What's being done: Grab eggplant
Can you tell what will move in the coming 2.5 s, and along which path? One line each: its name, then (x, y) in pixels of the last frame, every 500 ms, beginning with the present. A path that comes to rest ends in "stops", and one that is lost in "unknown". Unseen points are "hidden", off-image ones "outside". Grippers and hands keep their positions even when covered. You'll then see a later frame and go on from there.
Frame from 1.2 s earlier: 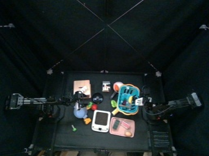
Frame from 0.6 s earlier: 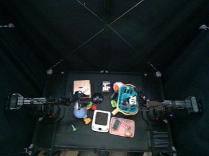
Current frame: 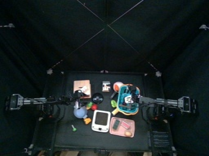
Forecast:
white slotted spatula: (131, 99) (129, 100) (128, 100) (127, 100) stops

